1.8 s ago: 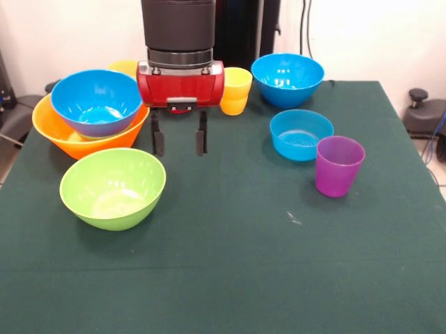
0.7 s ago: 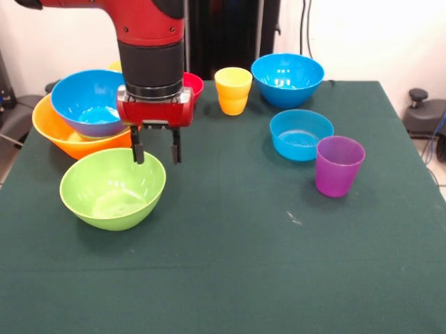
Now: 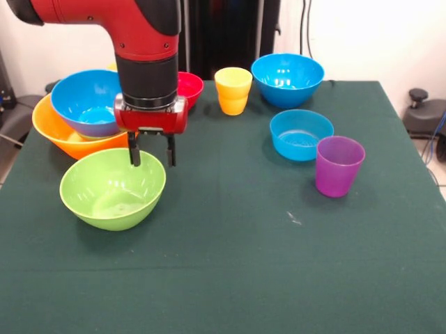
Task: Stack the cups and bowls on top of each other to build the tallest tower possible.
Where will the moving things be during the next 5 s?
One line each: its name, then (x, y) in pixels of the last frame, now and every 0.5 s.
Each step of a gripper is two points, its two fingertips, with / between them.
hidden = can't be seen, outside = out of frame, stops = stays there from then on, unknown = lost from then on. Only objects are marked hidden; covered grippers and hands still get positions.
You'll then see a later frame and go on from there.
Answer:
green bowl: (113, 189) (113, 189) (112, 189) (109, 190) (102, 191) (101, 192) (100, 194) (79, 195) (60, 195) (56, 195) (52, 186)
robot gripper: (135, 166)/(171, 166) (133, 169)/(170, 170) (130, 172)/(167, 173) (123, 171)/(159, 173) (115, 170)/(151, 173) (114, 170)/(150, 173) (113, 174)/(148, 176) (108, 180)/(132, 182) (103, 185)/(117, 188) (99, 189)/(114, 192) (94, 179)/(109, 182)

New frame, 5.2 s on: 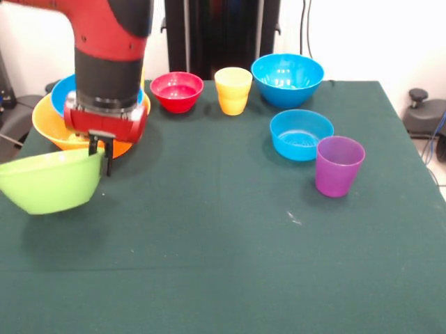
green bowl: (50, 180) (61, 133) (119, 87) (129, 70) (126, 68) (114, 73) (100, 83) (109, 90) (113, 89) (119, 90) (149, 91)
robot gripper: (91, 173)/(107, 176) (109, 125)/(125, 129) (173, 79)/(189, 83) (184, 63)/(202, 68) (180, 61)/(198, 66) (167, 67)/(185, 71) (150, 78)/(168, 82) (155, 85)/(171, 88) (155, 83)/(171, 87) (161, 83)/(176, 87) (190, 83)/(204, 86)

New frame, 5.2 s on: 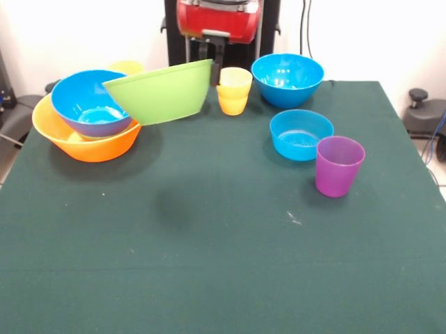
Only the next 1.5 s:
green bowl: (161, 91) (190, 91) (206, 102) (203, 115)
robot gripper: (201, 83)/(215, 86) (230, 82)/(243, 84) (249, 92)/(263, 94) (248, 106)/(263, 109)

